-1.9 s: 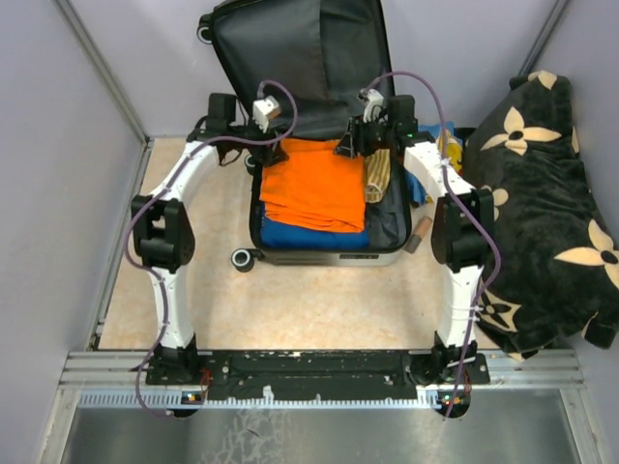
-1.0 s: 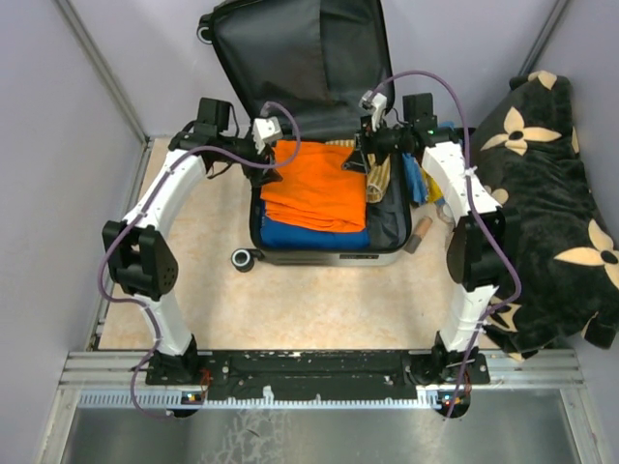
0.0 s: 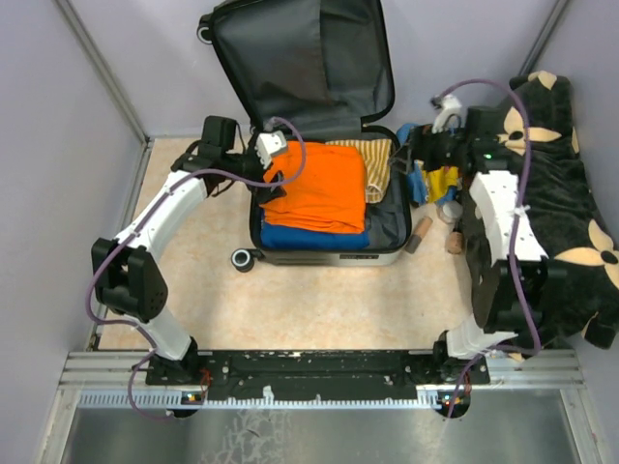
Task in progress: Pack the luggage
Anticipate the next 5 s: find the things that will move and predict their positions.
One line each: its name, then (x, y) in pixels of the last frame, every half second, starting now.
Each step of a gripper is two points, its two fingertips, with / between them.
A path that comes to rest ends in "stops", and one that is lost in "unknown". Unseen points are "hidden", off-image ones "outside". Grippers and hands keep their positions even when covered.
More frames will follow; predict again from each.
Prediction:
tan cosmetic tube with dark cap: (419, 235) (419, 235) (419, 235) (421, 236) (425, 225) (416, 198) (384, 207) (380, 217) (375, 227) stops
robot's left gripper: (273, 166)/(285, 192) (266, 151)/(285, 175) stops
robot's right gripper: (387, 162)/(410, 157) (422, 195)/(450, 203) (413, 219)/(435, 227) (416, 234)/(430, 239) (429, 235)/(437, 239) (406, 190)/(415, 191) (377, 217)/(386, 217) (366, 221)/(385, 223) (381, 203)/(407, 205) (426, 220)/(452, 225) (440, 236)/(464, 239)

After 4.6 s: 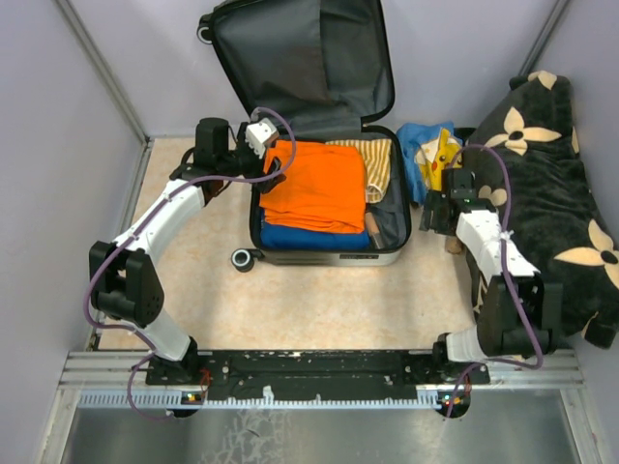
small tan foundation bottle: (455, 239) (451, 238) (448, 238) (442, 224) (395, 211) (385, 226) (382, 231) stops
robot's right gripper: (430, 228)/(454, 233) (441, 237)/(465, 239) (446, 237)/(456, 239) (440, 219)/(451, 222) (385, 208)/(396, 207) (380, 224)/(391, 223) (372, 210)/(398, 208) (423, 187)/(458, 193) (428, 212)/(458, 224) (436, 214)/(462, 230) (440, 206)/(463, 220)

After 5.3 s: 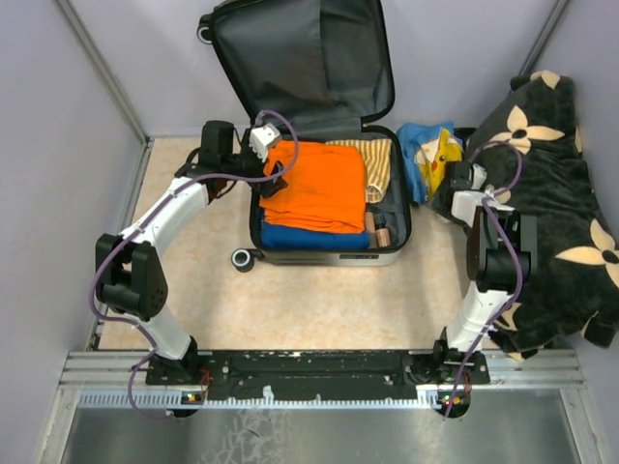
round clear cosmetic jar: (448, 212) (444, 214) (391, 204) (385, 204) (380, 205) stops
robot's left gripper: (268, 161)/(286, 183) (269, 163)/(286, 184) (269, 163)/(287, 184) (268, 162)/(286, 183) (265, 162)/(284, 182) (237, 144)/(260, 159) (200, 102)/(223, 106) (204, 73)/(222, 77) (216, 64)/(227, 68) (230, 63)/(230, 63) (237, 68)/(237, 68)
robot's right gripper: (440, 209)/(458, 220) (436, 210)/(456, 221) (383, 199)/(406, 197) (372, 205)/(393, 202) (364, 200)/(392, 197) (370, 185)/(402, 180) (395, 171)/(427, 170) stops

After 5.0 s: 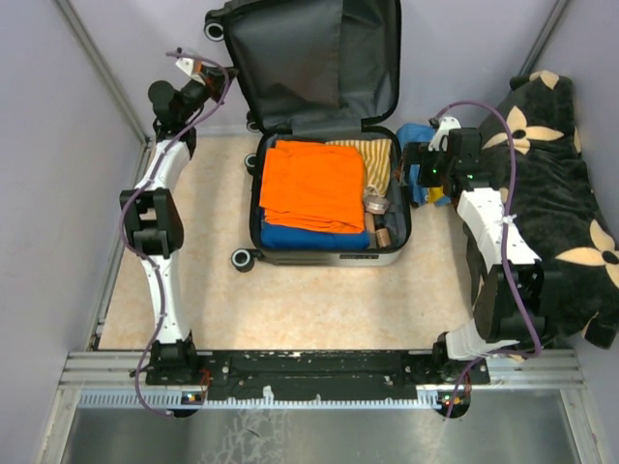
space-print suitcase: (315, 132) (319, 134) (325, 156) (332, 182) (308, 185) (284, 187) (260, 189) (252, 191) (251, 191) (262, 187) (277, 180)
robot's left gripper: (239, 69)/(239, 69) (244, 90)/(244, 90) (248, 140)/(248, 140) (248, 204)/(248, 204) (212, 195)/(223, 209) (176, 172)/(194, 178) (120, 182)/(140, 175) (122, 214)/(139, 205) (163, 240)/(174, 232) (174, 226)/(183, 219) (179, 177)/(191, 174)
robot's right gripper: (396, 173)/(427, 173) (395, 161)/(426, 160) (423, 171)/(452, 177) (426, 192)/(454, 196) (419, 207)/(440, 208) (400, 216)/(417, 214) (327, 255)/(343, 244) (373, 214)/(391, 207) (369, 166)/(386, 163) (359, 162)/(373, 161) (353, 178)/(363, 179)

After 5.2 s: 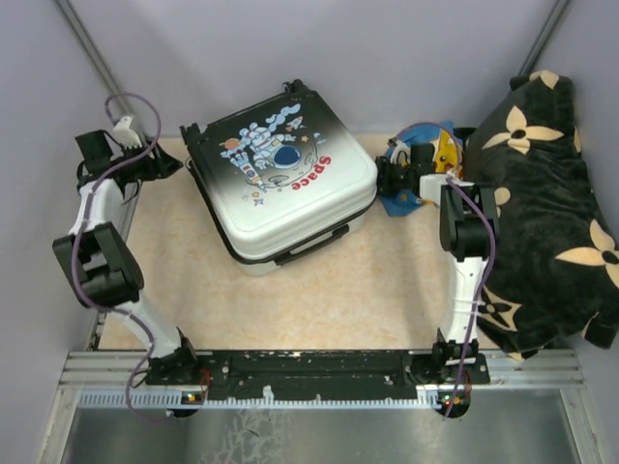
space-print suitcase: (280, 178) (263, 187) (247, 191) (238, 193) (235, 196) (261, 201) (280, 204) (276, 202) (264, 195) (252, 186) (252, 184)
robot's left gripper: (167, 164)/(182, 163) (186, 152)/(204, 170) (172, 136)/(191, 144) (130, 152)/(144, 149) (172, 180)/(180, 178) (229, 155)/(235, 154) (152, 136)/(169, 133) (125, 183)/(143, 171) (131, 228)/(146, 212) (177, 248)/(187, 235) (186, 243)/(193, 235)
robot's right gripper: (354, 190)/(364, 192) (337, 217)/(347, 219) (319, 239)/(327, 237) (335, 233)/(343, 230) (347, 234)/(355, 229) (358, 248)/(366, 240) (353, 271)/(364, 258) (326, 274)/(337, 263) (286, 251)/(298, 242) (322, 227)/(346, 211) (360, 221)/(383, 210)

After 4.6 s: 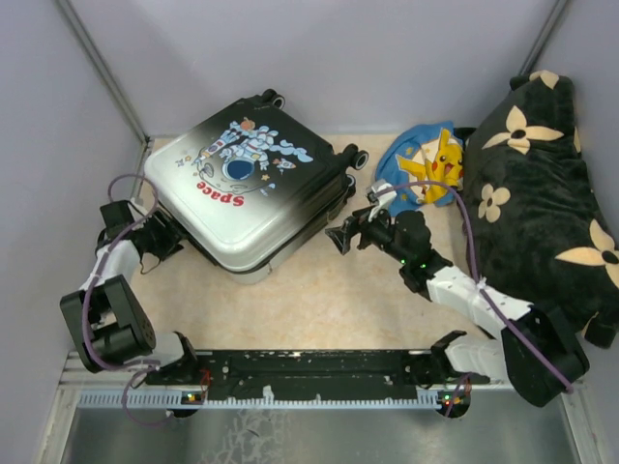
space-print suitcase: (251, 186) (252, 183) (253, 181) (253, 181) (253, 181) (254, 180) (259, 177) (264, 173) stops
robot's left gripper: (182, 245)/(192, 233) (187, 240)/(193, 235) (187, 226)/(189, 225) (187, 226)/(189, 225) (187, 226)/(189, 225) (186, 226)/(188, 225) (189, 216)/(191, 215) (195, 202)/(197, 201) (198, 192)/(200, 191) (199, 189)/(201, 189) (201, 183)/(203, 183)
robot's right gripper: (327, 228)/(352, 212) (365, 222)/(387, 213) (338, 221)/(354, 212) (316, 225)/(330, 217) (322, 217)/(322, 217) (349, 204)/(349, 204) (351, 186)/(351, 186) (345, 182)/(345, 182) (343, 196)/(343, 196) (343, 188)/(343, 188) (337, 170)/(337, 170)

